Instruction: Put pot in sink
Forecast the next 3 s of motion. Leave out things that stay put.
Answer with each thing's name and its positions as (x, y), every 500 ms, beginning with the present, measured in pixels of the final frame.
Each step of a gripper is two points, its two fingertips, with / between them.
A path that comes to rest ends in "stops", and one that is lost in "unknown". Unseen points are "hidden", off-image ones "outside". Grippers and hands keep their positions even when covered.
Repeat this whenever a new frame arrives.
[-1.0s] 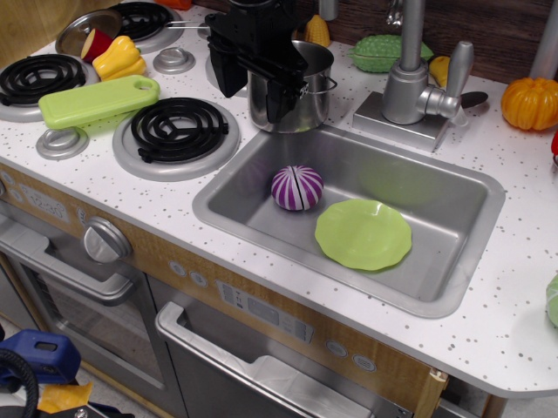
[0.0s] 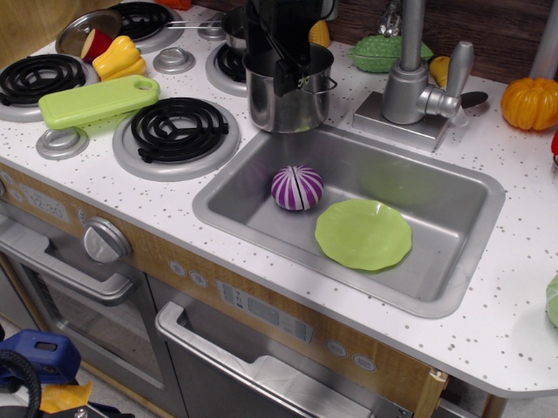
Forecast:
tall steel pot: (289, 87) (289, 87) (287, 89) (273, 90) (264, 88) (291, 113) (331, 145)
black gripper: (260, 66)/(282, 94) (270, 77)/(288, 103) (277, 102)/(283, 119) (274, 116)/(279, 128) (278, 115)/(284, 126) (317, 142)/(328, 151) (367, 172)/(381, 179)

